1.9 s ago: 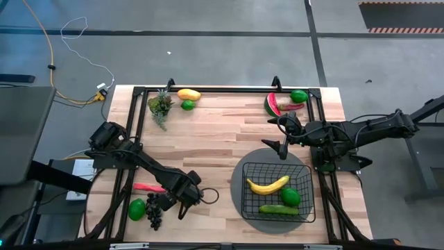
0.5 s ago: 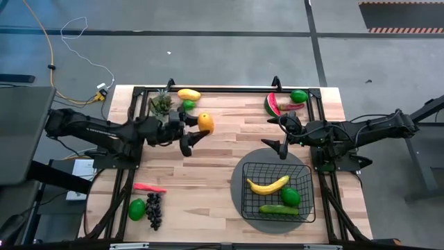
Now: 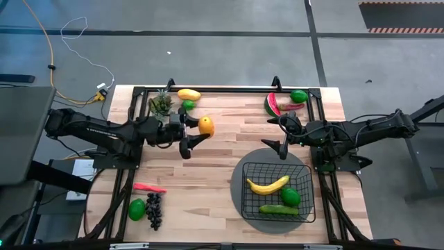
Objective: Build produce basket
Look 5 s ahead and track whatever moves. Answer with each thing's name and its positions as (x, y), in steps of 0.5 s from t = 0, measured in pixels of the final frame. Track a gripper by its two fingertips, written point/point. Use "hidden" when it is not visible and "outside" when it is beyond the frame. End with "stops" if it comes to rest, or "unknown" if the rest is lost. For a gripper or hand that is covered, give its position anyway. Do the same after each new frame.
orange mango: (206, 126) (220, 132) (243, 142) (243, 142) (243, 142) (243, 142) (243, 142) (251, 140) (261, 136) (267, 133) (267, 133)
robot's left gripper: (208, 122)/(210, 134) (224, 129)/(226, 141) (246, 140)/(247, 152) (246, 140)/(247, 153) (246, 139)/(247, 152) (246, 140)/(247, 152) (246, 139)/(247, 152) (236, 136)/(238, 156) (212, 120)/(215, 139) (202, 117)/(206, 134) (203, 119)/(207, 136)
robot's right gripper: (261, 139)/(267, 122) (252, 141)/(256, 122) (241, 148)/(242, 130) (241, 150)/(242, 131) (239, 148)/(239, 135) (239, 147)/(239, 136) (239, 147)/(239, 136) (245, 146)/(246, 135) (262, 136)/(264, 125) stops

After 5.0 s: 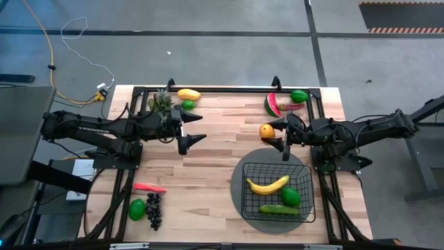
orange mango: (267, 133) (268, 171) (264, 194) (262, 198) stops
robot's right gripper: (262, 137)/(263, 127) (267, 181)/(265, 171) (260, 198)/(263, 190) (253, 200)/(260, 193) (253, 199)/(260, 192) (251, 199)/(259, 191) (261, 193)/(268, 179) (270, 176)/(270, 162) (273, 135)/(273, 121) (272, 140)/(272, 123) (272, 140)/(272, 123)

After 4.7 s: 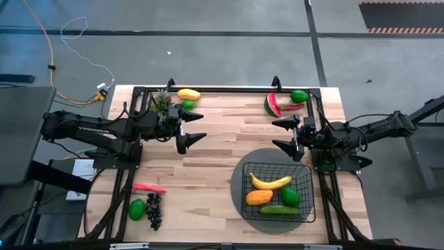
red chili pepper: (149, 187) (149, 187) (149, 187) (149, 187) (150, 189) (149, 189) (166, 177) (184, 165) (197, 150) (207, 133) (220, 137)
robot's left gripper: (204, 117)/(207, 134) (204, 126)/(206, 141) (155, 172)/(155, 190) (147, 175)/(145, 192) (146, 180)/(143, 194) (146, 184)/(144, 191) (146, 184)/(145, 188) (172, 172)/(172, 176) (209, 133)/(210, 137) stops
robot's right gripper: (272, 140)/(272, 123) (272, 140)/(272, 122) (271, 140)/(272, 123) (270, 140)/(271, 124) (269, 141)/(270, 125) (269, 141)/(270, 125) (269, 141)/(270, 125) (268, 141)/(270, 125) (265, 143)/(267, 127) (257, 142)/(259, 126) (258, 143)/(259, 127)

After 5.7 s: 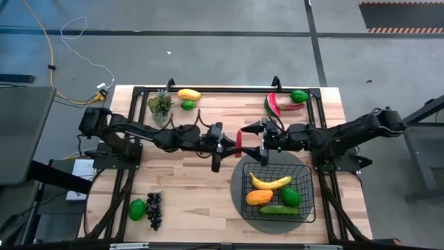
red chili pepper: (239, 143) (239, 144) (239, 144) (239, 144) (243, 143) (250, 141) (258, 139) (266, 147) (273, 169) (278, 184) (278, 185)
robot's left gripper: (242, 147)/(242, 151) (242, 147)/(243, 151) (242, 147)/(242, 151) (242, 146)/(242, 152) (235, 142)/(235, 151) (209, 123)/(209, 132) (196, 125)/(197, 134) (196, 125)/(196, 134) (196, 123)/(197, 133) stops
robot's right gripper: (238, 148)/(240, 131) (237, 147)/(238, 134) (235, 145)/(235, 139) (235, 142)/(235, 142) (238, 143)/(238, 140) (254, 139)/(254, 137) (258, 138)/(258, 136) (260, 142)/(259, 139) (274, 178)/(273, 175) (276, 188)/(276, 185) (273, 186)/(273, 184)

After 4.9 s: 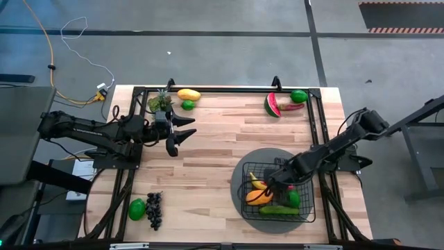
robot's left gripper: (195, 121)/(197, 130) (195, 121)/(197, 130) (195, 121)/(197, 130) (195, 121)/(197, 130) (195, 121)/(197, 130) (195, 121)/(197, 130) (195, 121)/(197, 130) (195, 121)/(197, 130) (196, 123)/(197, 136) (189, 151)/(190, 163) (163, 182)/(169, 193)
robot's right gripper: (273, 187)/(273, 185) (270, 185)/(270, 183) (270, 189)/(270, 182) (271, 191)/(271, 182) (266, 164)/(267, 156) (260, 137)/(262, 130) (260, 130)/(261, 122) stops

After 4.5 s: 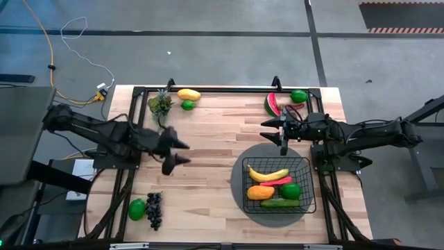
dark grape bunch: (154, 210) (154, 210) (154, 210) (154, 210) (154, 210) (154, 210) (154, 210) (163, 193) (190, 159) (206, 146) (215, 140)
robot's left gripper: (189, 151)/(190, 163) (163, 182)/(169, 193) (158, 188)/(165, 198) (160, 188)/(164, 194) (159, 189)/(162, 195) (160, 190)/(162, 195) (159, 189)/(159, 189) (168, 179)/(168, 179) (193, 150)/(193, 150) (213, 133)/(213, 133) (217, 130)/(217, 130)

